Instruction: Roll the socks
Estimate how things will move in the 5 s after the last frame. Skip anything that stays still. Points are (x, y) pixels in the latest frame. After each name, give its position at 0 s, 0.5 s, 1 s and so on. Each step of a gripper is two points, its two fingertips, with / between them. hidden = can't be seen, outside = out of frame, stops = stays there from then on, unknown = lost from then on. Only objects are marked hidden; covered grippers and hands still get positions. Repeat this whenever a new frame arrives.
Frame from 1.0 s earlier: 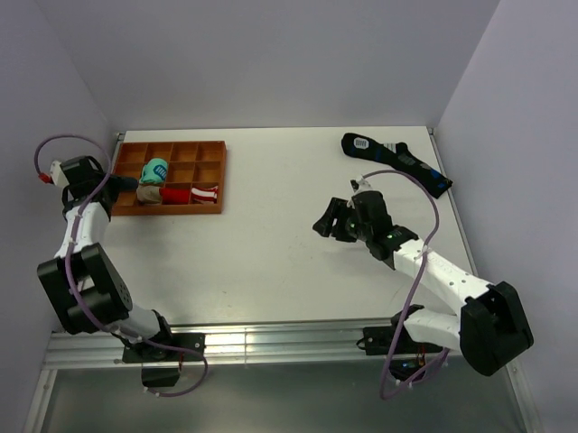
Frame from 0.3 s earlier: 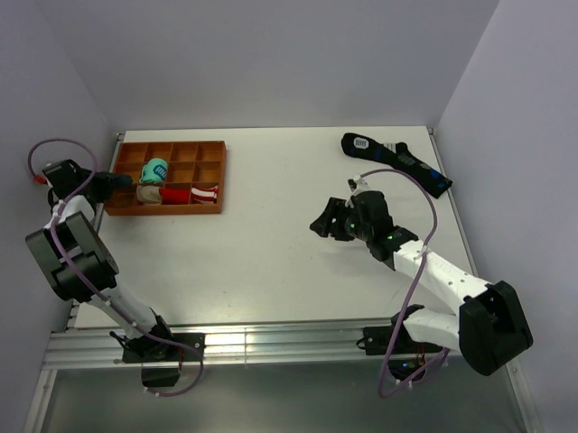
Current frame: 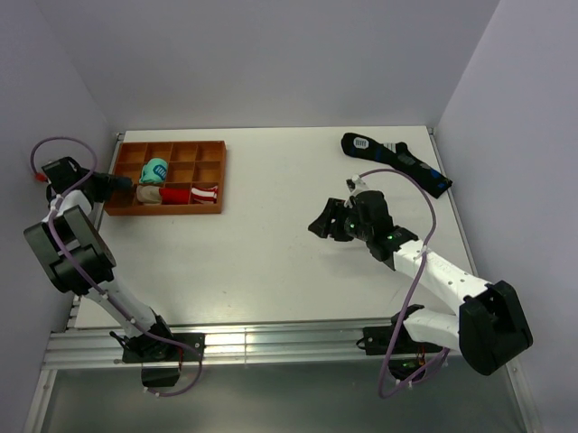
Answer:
dark rolled sock: (122, 184) (123, 193) (124, 196) (122, 197) (120, 198) stops
robot's left gripper: (114, 186)/(115, 179) (116, 196)/(118, 190) (116, 202)/(118, 195) (116, 203)/(117, 196) (113, 206)/(115, 198) (112, 207)/(117, 191) (112, 205)/(118, 189) (111, 201)/(117, 186) (108, 202)/(112, 193) (106, 202)/(107, 199) (109, 204)/(109, 203)
robot's right gripper: (310, 226)/(324, 228) (308, 229)/(322, 231) (307, 230)/(321, 232) (307, 231)/(321, 233) (306, 232)/(320, 234) (306, 233)/(320, 235) stops

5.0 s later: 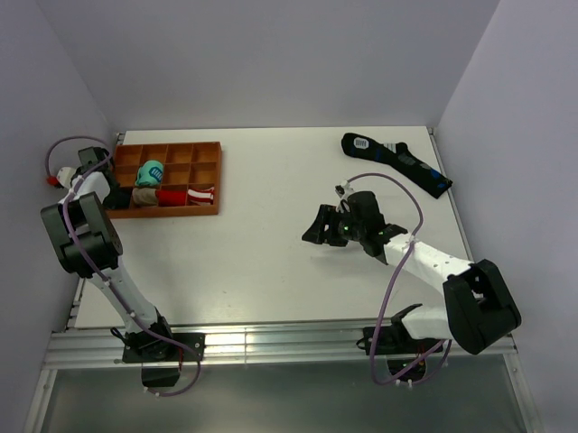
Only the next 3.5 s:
robot's left gripper: (110, 205)/(110, 204) (110, 207)/(112, 202) (107, 199)/(111, 188) (106, 193)/(108, 185) (110, 198)/(112, 193) (110, 200)/(112, 193) (108, 188)/(112, 174) (149, 169)/(165, 151)

